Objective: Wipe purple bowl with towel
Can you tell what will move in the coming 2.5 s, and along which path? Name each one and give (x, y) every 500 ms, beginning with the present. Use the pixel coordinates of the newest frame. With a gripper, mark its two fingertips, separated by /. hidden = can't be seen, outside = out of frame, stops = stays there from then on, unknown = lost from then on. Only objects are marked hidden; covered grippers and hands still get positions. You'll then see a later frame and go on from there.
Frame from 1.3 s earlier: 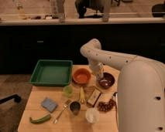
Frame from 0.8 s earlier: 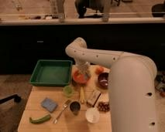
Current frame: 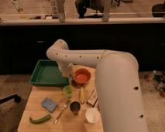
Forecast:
small blue-gray towel: (70, 79) (70, 79) (69, 81) (61, 85) (54, 89) (49, 92)
robot's right gripper: (72, 77)/(71, 77) (72, 77)/(71, 78) (70, 78)/(69, 79) (57, 84)/(56, 85) (50, 89)/(49, 90) (54, 86)/(45, 94)

